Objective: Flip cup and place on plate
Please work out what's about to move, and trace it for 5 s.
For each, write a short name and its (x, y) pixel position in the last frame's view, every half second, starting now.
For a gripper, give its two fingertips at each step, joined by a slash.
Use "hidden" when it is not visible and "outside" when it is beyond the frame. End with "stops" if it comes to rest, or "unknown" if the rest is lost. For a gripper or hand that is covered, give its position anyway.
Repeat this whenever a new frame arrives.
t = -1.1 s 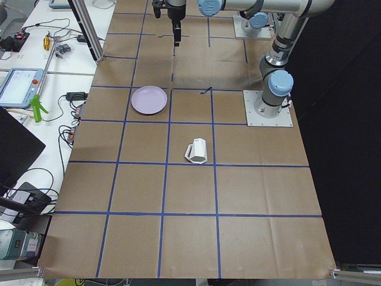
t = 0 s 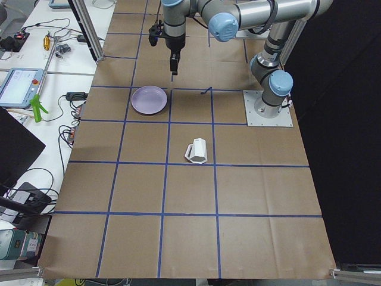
white faceted cup: (197, 151) (197, 151) (197, 151) (197, 151) (197, 150) (197, 149) (189, 133) (179, 111) (168, 90) (154, 85) (151, 89)
black robot gripper: (174, 75)/(176, 63) (180, 112)/(182, 101) (185, 149)/(187, 138) (189, 165)/(191, 155) (192, 162)/(193, 155) (196, 158)/(196, 154) (189, 138)/(190, 135) (179, 112)/(180, 109) (169, 85)/(170, 82) (155, 80)/(157, 77) (153, 83)/(155, 80)

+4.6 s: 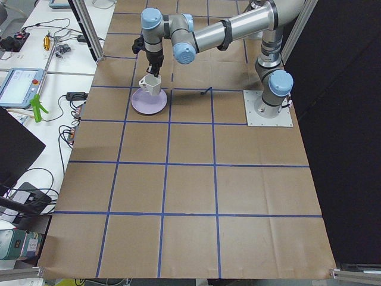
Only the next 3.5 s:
white faceted cup: (151, 85) (151, 89) (151, 93) stops
black robot gripper: (153, 80)/(155, 77) (153, 83)/(155, 80) (153, 85)/(155, 81) (153, 83)/(158, 75) (154, 80)/(161, 69) (163, 65)/(169, 53) (174, 45)/(177, 34) (171, 40)/(174, 29)

